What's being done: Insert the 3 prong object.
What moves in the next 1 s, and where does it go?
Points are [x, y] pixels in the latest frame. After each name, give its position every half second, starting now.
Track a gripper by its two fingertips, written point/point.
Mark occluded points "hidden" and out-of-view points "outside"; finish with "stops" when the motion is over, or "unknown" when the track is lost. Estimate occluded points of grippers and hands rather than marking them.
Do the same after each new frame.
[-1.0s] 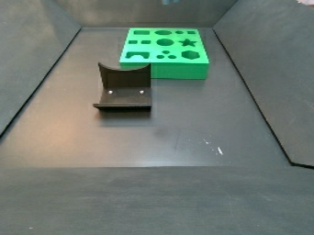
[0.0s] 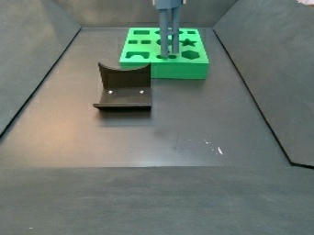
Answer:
blue three-prong object: [169, 25] [160, 24] [167, 26]
robot gripper: [154, 4]/[184, 3] [146, 3]/[175, 5] [154, 5]/[184, 6]

